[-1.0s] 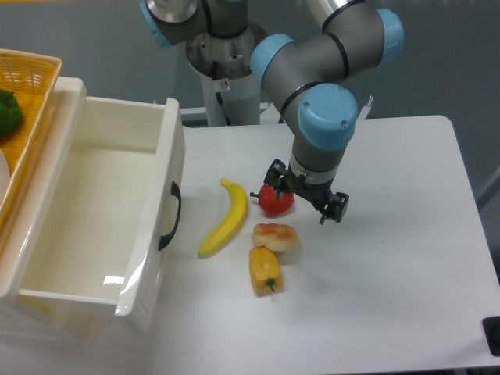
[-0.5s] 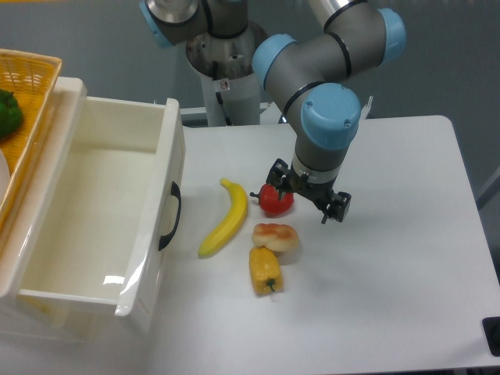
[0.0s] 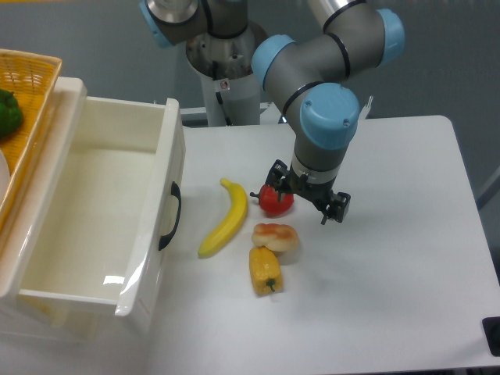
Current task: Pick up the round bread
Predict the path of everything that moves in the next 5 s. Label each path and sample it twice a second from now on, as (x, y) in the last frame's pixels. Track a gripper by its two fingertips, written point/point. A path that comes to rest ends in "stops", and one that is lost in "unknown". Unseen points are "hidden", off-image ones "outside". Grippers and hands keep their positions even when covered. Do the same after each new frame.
round bread roll: (276, 237) (276, 237) (276, 237) (276, 237) (276, 237) (275, 238) (274, 239) (272, 241) (271, 240) (274, 233) (280, 227)
gripper: (324, 220)/(283, 199) (320, 220)/(281, 199) (315, 229)/(277, 208) (313, 235)/(277, 214) (300, 248)/(269, 221) (298, 251)/(269, 221) (296, 252)/(268, 222) (289, 249)/(272, 231) (282, 242)/(281, 241) (281, 234)/(281, 234) (292, 221)/(292, 221)

